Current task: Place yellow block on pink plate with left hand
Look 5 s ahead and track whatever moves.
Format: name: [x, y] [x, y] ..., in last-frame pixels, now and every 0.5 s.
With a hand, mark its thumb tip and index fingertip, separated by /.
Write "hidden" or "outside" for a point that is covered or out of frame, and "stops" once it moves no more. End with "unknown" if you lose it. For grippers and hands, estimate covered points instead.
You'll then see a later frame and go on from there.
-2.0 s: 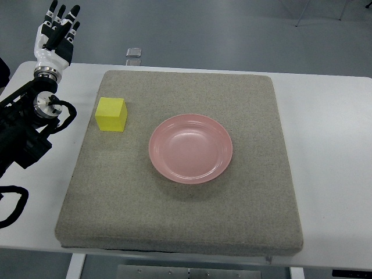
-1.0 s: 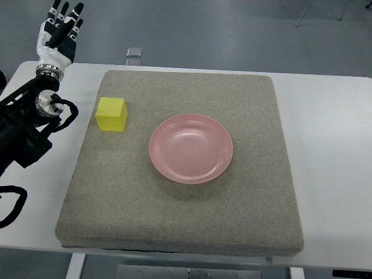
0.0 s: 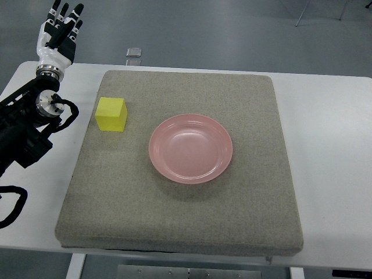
yellow block: [112, 115] [112, 115] [112, 115] [112, 115] [112, 115] [112, 115] [112, 115] [112, 115] [111, 116] [107, 115] [116, 107]
black and white robot hand: [81, 5]/[59, 0] [83, 5]/[60, 0] [91, 14]/[68, 2] [97, 35]/[85, 12] [104, 86]/[117, 44] [97, 111]/[124, 75] [95, 128]/[128, 96] [101, 131]/[131, 100] [103, 128]/[128, 106] [103, 125]/[122, 105] [112, 116]/[132, 97]

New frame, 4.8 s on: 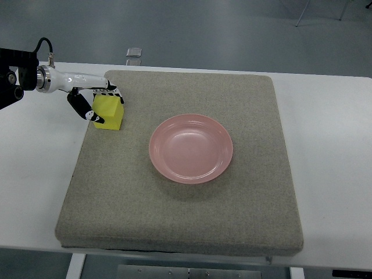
yellow block: [108, 112] [131, 97] [166, 113] [192, 126] [190, 133] [189, 137] [191, 139] stops
black and white robot hand: [103, 122]/[123, 103] [126, 107]/[147, 88] [160, 123]/[183, 105] [185, 137]/[210, 120] [181, 143]/[208, 127] [174, 143]/[204, 124] [163, 136]/[199, 109] [139, 114]/[169, 80] [125, 87]/[135, 45] [117, 63]/[107, 19] [123, 51]/[98, 19]

